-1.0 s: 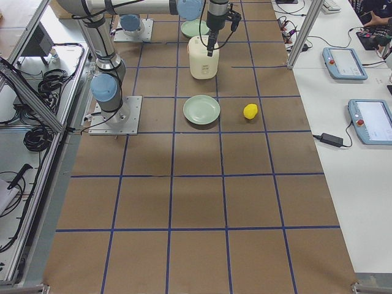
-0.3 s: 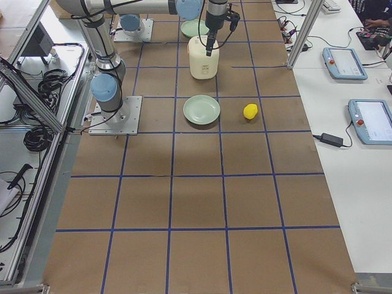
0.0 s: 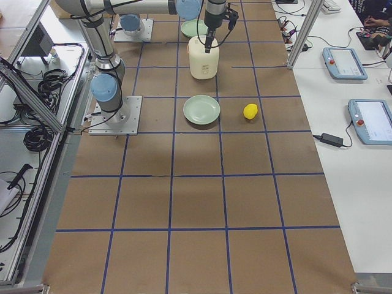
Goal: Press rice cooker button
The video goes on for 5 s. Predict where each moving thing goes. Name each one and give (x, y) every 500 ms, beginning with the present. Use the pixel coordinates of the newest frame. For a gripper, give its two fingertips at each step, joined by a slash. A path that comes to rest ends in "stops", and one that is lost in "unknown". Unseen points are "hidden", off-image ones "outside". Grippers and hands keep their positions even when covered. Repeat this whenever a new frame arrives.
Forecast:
cream rice cooker lid: (203, 45) (203, 45) (203, 45) (203, 45) (203, 45) (203, 45) (203, 45) (203, 41) (203, 36) (202, 30) (202, 28)
black robot gripper: (207, 53)/(208, 53) (205, 47)/(206, 47) (204, 46)/(205, 46) (206, 48)/(207, 48) (206, 49)/(207, 49) (206, 50)/(207, 50) (205, 51)/(207, 51) (208, 50)/(210, 50) (213, 49)/(214, 49) (217, 48)/(218, 48) (216, 52)/(218, 52)

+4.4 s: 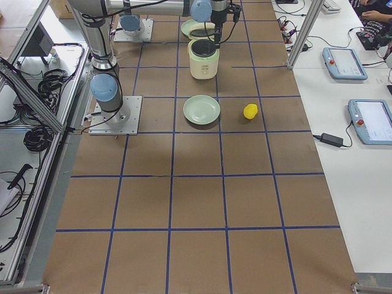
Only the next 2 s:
black robot gripper: (217, 48)/(218, 48) (216, 51)/(218, 51) (216, 55)/(217, 55) (214, 57)/(215, 57) (211, 56)/(212, 56)

